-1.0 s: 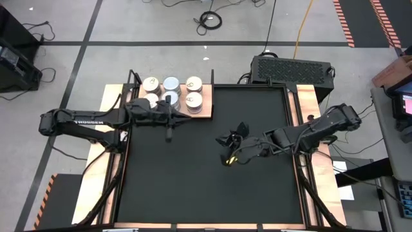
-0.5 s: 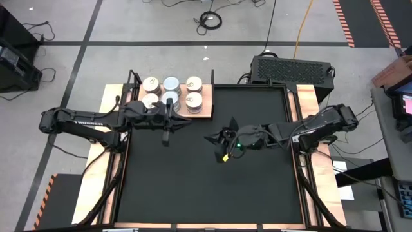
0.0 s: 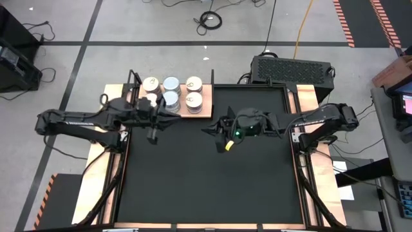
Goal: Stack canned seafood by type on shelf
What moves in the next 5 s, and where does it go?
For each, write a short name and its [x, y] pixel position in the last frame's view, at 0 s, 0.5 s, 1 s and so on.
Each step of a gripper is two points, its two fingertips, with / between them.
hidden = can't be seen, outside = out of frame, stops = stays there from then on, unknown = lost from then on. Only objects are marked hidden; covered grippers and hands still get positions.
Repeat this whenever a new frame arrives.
left gripper: [182, 117]/[182, 115] [163, 111]/[163, 110] [144, 111]/[144, 110] [146, 120]/[146, 119] [156, 125]/[155, 123] [160, 123]/[159, 121] [160, 121]/[159, 120] stops
right gripper: [201, 130]/[201, 129] [214, 119]/[214, 117] [226, 123]/[226, 122] [239, 126]/[239, 125] [243, 131]/[243, 130] [243, 139]/[243, 138] stops

